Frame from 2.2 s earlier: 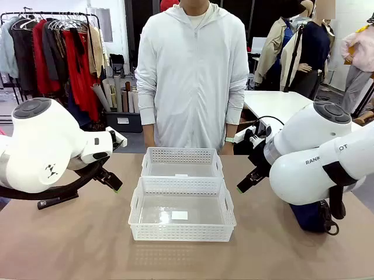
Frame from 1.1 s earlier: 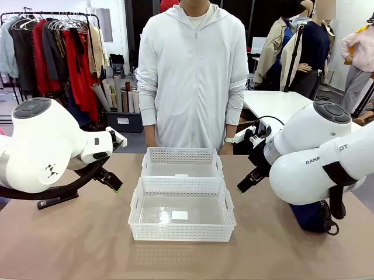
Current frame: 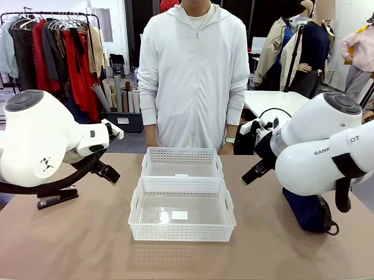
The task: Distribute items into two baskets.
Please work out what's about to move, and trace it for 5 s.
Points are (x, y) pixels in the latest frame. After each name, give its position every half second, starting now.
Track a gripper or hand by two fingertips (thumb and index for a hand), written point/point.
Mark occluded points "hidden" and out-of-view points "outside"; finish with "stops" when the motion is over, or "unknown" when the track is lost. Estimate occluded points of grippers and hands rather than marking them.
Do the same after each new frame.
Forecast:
hand on the left: (157, 157)/(153, 166) (156, 157)/(153, 165) (157, 157)/(153, 165) (160, 157)/(156, 165) (164, 156)/(161, 164) (174, 154)/(170, 163) (165, 154)/(161, 162) (147, 155)/(144, 163) (145, 156)/(142, 164) (149, 156)/(145, 164) (152, 156)/(149, 164)
hand on the right: (221, 159)/(223, 167) (222, 159)/(224, 167) (224, 159)/(226, 167) (226, 154)/(228, 161) (227, 131)/(230, 138) (266, 124)/(279, 131) (266, 144)/(291, 153) (266, 151)/(292, 159) (263, 150)/(290, 158) (265, 152)/(291, 162) (268, 155)/(293, 165)
robot's left gripper: (116, 182)/(96, 171) (88, 159)/(70, 149) (39, 136)/(19, 130) outside outside outside outside outside outside outside outside
robot's right gripper: (262, 169)/(243, 181) (280, 154)/(261, 162) (320, 140)/(305, 141) (349, 132)/(336, 130) (348, 136)/(337, 135) (348, 139)/(338, 139) (349, 140)/(338, 140) (349, 140)/(338, 140) (349, 141)/(337, 142) (334, 153)/(322, 155) (326, 169)/(312, 173)

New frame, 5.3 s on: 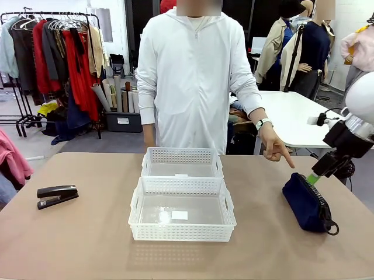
navy blue zippered pencil case: (307, 203) (307, 203) (307, 203) (308, 203) (308, 203) (309, 203) (309, 203) (309, 204) (310, 199) (321, 178) (328, 165)
hand on the right: (269, 156)/(294, 167) (268, 156)/(293, 167) (266, 156)/(292, 167) (265, 157)/(290, 167) (263, 156)/(287, 166) (261, 155)/(285, 165) (250, 156)/(267, 165) (223, 159)/(225, 167) (221, 159)/(223, 167) stops
robot's right gripper: (324, 176)/(308, 181) (323, 182)/(306, 190) (321, 188)/(302, 196) (318, 196)/(296, 201) (316, 199)/(296, 202) (310, 202)/(300, 203) (306, 204)/(304, 204) (306, 203)/(304, 204) (306, 200)/(304, 200) (315, 179)/(313, 179) (321, 162)/(319, 163)

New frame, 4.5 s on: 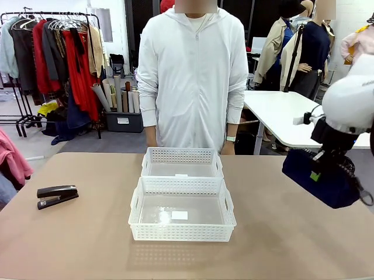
navy blue zippered pencil case: (321, 178) (328, 165) (331, 161) (331, 162) (331, 162) (331, 162) (331, 162) (331, 162) (331, 162) (318, 166) (304, 173)
hand on the left: (157, 158)/(153, 166) (156, 158)/(153, 166) (156, 158)/(153, 166) (161, 154)/(157, 161) (170, 147)/(164, 153) (182, 136)/(176, 142) (190, 137)/(180, 147) (191, 135)/(182, 145) (191, 135)/(182, 145) (191, 136)/(182, 146) (191, 137)/(181, 148)
robot's right gripper: (315, 179)/(313, 179) (321, 162)/(319, 163) (323, 162)/(322, 163) (324, 162)/(322, 163) (324, 162)/(322, 163) (324, 162)/(322, 163) (324, 162)/(322, 163) (324, 162)/(322, 163) (324, 162)/(322, 163) (312, 167)/(310, 168) (294, 171)/(293, 172)

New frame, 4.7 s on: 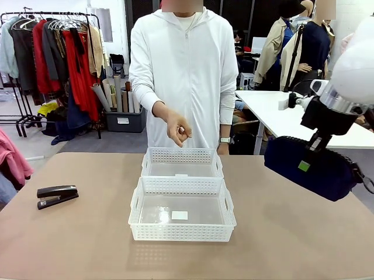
navy blue zippered pencil case: (311, 168) (299, 176) (291, 182) (276, 185) (259, 186) (248, 186) (277, 184) (300, 182) stops
hand on the left: (191, 136)/(182, 147) (191, 138)/(181, 149) (191, 139)/(182, 149) (191, 139)/(182, 149) (214, 105)/(202, 97) (232, 72)/(217, 45) (226, 73)/(211, 48) (222, 75)/(209, 52) (222, 75)/(210, 54) (212, 80)/(204, 67) (192, 108)/(183, 117)
hand on the right: (217, 159)/(220, 167) (218, 159)/(220, 168) (219, 160)/(220, 168) (219, 160)/(221, 168) (219, 160)/(221, 168) (218, 159)/(221, 167) (217, 159)/(220, 167) (217, 159)/(220, 167) (220, 159)/(222, 167) (224, 160)/(226, 168) (225, 159)/(227, 168)
robot's right gripper: (304, 168)/(303, 169) (289, 175)/(289, 177) (284, 182)/(284, 184) (272, 187)/(272, 189) (252, 189)/(252, 191) (239, 188)/(239, 190) (290, 183)/(290, 185) (293, 184)/(294, 186) stops

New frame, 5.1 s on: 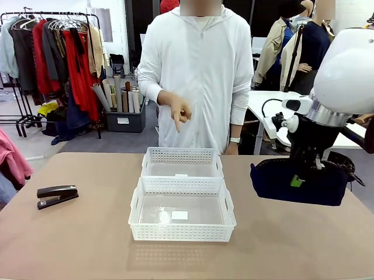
navy blue zippered pencil case: (300, 182) (300, 182) (300, 182) (294, 180) (275, 173) (249, 164) (225, 156) (208, 154) (194, 150) (187, 150) (183, 162)
hand on the left: (190, 118)/(179, 132) (187, 122)/(176, 139) (184, 126)/(174, 144) stops
robot's right gripper: (293, 184)/(294, 186) (293, 184)/(294, 186) (293, 184)/(294, 186) (292, 184)/(293, 186) (271, 176)/(271, 178) (244, 165)/(245, 167) (223, 159)/(224, 161) (207, 157)/(208, 159) (192, 152)/(193, 154) (185, 152)/(185, 153) (181, 162)/(182, 163)

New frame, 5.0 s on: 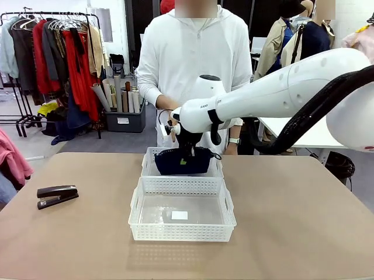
hand on the left: (185, 125)/(174, 142) (165, 139)/(157, 151) (146, 153)/(139, 160) (156, 157)/(153, 165) stops
robot's right gripper: (181, 162)/(182, 163) (179, 167)/(179, 168) (179, 163)/(181, 170) (183, 146)/(186, 159) (185, 147)/(188, 159) (185, 148)/(188, 160) (185, 148)/(188, 160) (185, 148)/(188, 160) (203, 130)/(202, 139) (241, 122)/(234, 125) (281, 120)/(274, 119)

